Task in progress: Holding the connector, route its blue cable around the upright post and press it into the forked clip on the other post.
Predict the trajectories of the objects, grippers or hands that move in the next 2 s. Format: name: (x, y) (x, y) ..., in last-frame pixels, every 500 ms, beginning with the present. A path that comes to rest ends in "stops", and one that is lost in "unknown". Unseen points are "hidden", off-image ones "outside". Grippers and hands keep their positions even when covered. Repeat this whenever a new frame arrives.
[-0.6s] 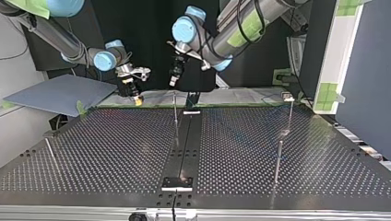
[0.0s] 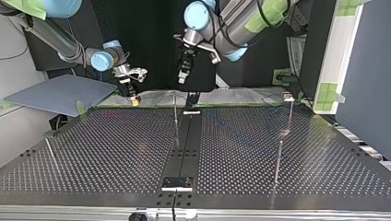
robot's left gripper: (181, 79) (190, 72) (198, 69) (206, 62) (214, 51)
robot's right gripper: (137, 101) (136, 101) (135, 101) (128, 102) (123, 106)

